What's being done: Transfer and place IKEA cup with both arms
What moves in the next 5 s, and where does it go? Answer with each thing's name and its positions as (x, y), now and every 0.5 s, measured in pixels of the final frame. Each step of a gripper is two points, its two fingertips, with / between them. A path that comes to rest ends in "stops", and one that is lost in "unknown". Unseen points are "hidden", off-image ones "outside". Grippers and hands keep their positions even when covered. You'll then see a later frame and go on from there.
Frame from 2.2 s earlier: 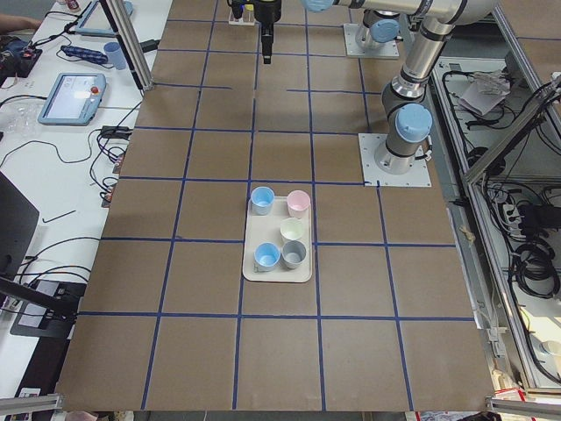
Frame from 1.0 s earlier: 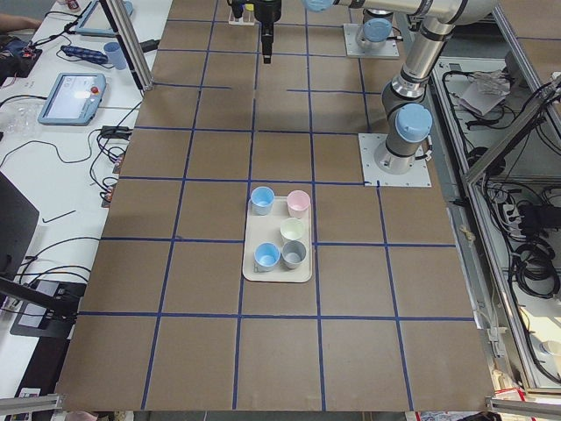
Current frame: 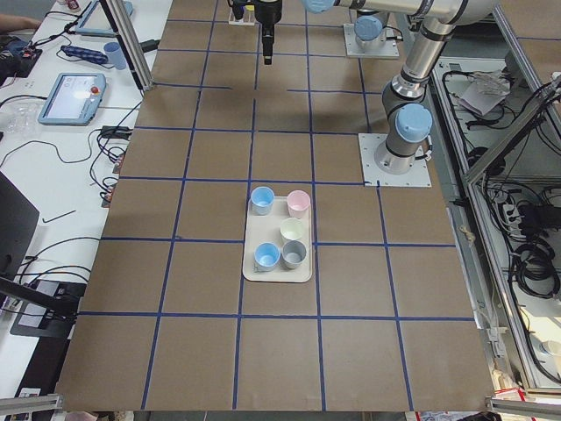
robot's left gripper: (268, 65)/(268, 47) (268, 65)/(268, 47) (268, 65)/(268, 47) (268, 65)/(268, 47) (268, 65)/(269, 47) (268, 65)/(269, 47) (268, 65)/(269, 47) (268, 63)/(268, 44) (269, 63)/(269, 40) (272, 65)/(271, 36) (265, 58)/(264, 29)
robot's right gripper: outside outside outside (250, 1)/outside (250, 1)/outside outside outside outside outside outside outside

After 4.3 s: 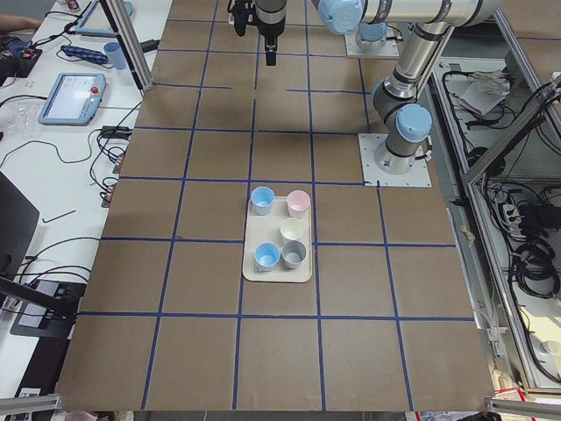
robot's left gripper: (271, 65)/(271, 38) (269, 62)/(267, 33) (262, 49)/(261, 20) (263, 18)/outside (266, 6)/outside outside outside outside outside outside outside

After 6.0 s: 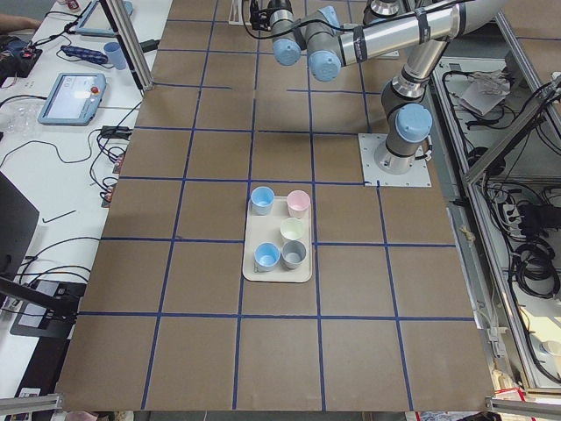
yellow cup: hidden hidden (276, 20) (277, 64) (277, 108) (273, 148) (267, 182) (261, 209) (262, 217) (263, 222) (265, 226)
robot's left gripper: outside outside (276, 34)/(276, 33) (280, 80)/(280, 79) (276, 120)/(276, 119) (272, 156)/(272, 155) (258, 193)/(258, 192) (253, 222)/(253, 221) (255, 228)/(256, 227) (257, 231)/(258, 231) (261, 232)/(261, 232)

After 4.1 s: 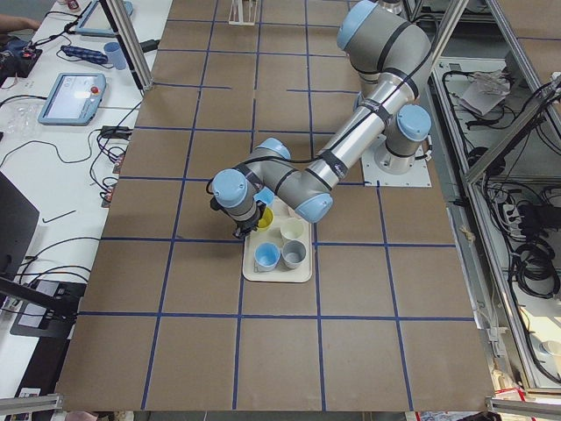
yellow cup: (262, 218) (264, 223) (266, 228) stops
robot's left gripper: (256, 228)/(256, 227) (258, 232)/(259, 232) (261, 233)/(262, 232) (260, 241)/(270, 227) (261, 239)/(272, 224) (263, 236)/(273, 222) (262, 237)/(272, 222) (259, 238)/(271, 221) (252, 225)/(266, 207) (241, 162)/(254, 143) (249, 99)/(258, 81)

